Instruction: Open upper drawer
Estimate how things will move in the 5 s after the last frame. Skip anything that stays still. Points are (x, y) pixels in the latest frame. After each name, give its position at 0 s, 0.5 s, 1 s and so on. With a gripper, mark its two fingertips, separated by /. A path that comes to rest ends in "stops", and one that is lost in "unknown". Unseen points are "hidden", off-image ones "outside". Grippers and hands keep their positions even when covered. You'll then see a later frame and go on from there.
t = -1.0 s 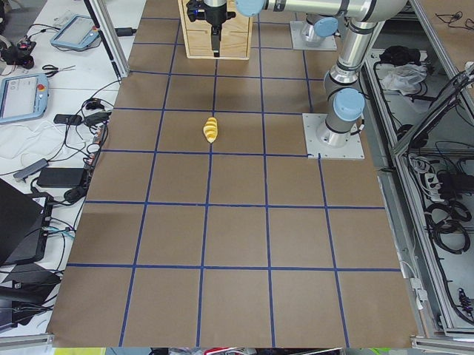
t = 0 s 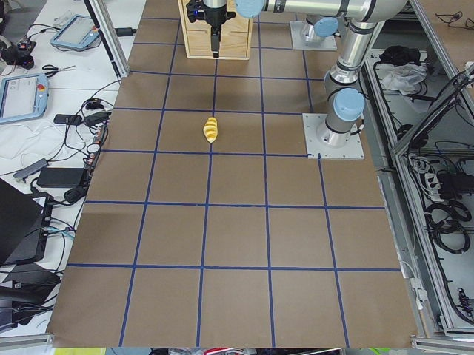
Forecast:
wooden drawer with black handle: (216, 10) (216, 10) (216, 10) (216, 10) (216, 10) (216, 10) (216, 10) (216, 11) (216, 12) (215, 16) (215, 23)
black robot gripper: (216, 58)/(216, 54) (213, 53)/(213, 50) (211, 49)/(211, 45) (210, 44)/(210, 41) (214, 38)/(214, 35) (217, 33)/(217, 30) (216, 34)/(216, 32) (215, 36)/(215, 33) (213, 39)/(213, 36) (207, 46)/(207, 43) (204, 54)/(204, 51)

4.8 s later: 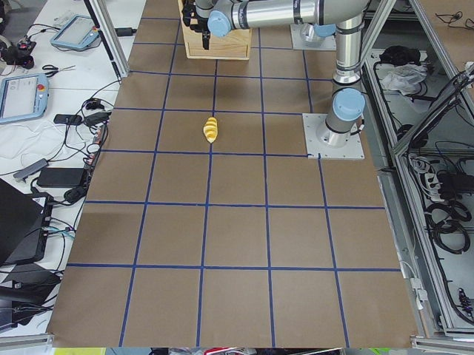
wooden drawer with black handle: (215, 19) (214, 26) (214, 33) stops
black robot gripper: (206, 50)/(206, 47) (203, 59)/(203, 55) (201, 66)/(201, 63) (209, 64)/(209, 61) (218, 62)/(218, 59) (220, 60)/(220, 57) stops

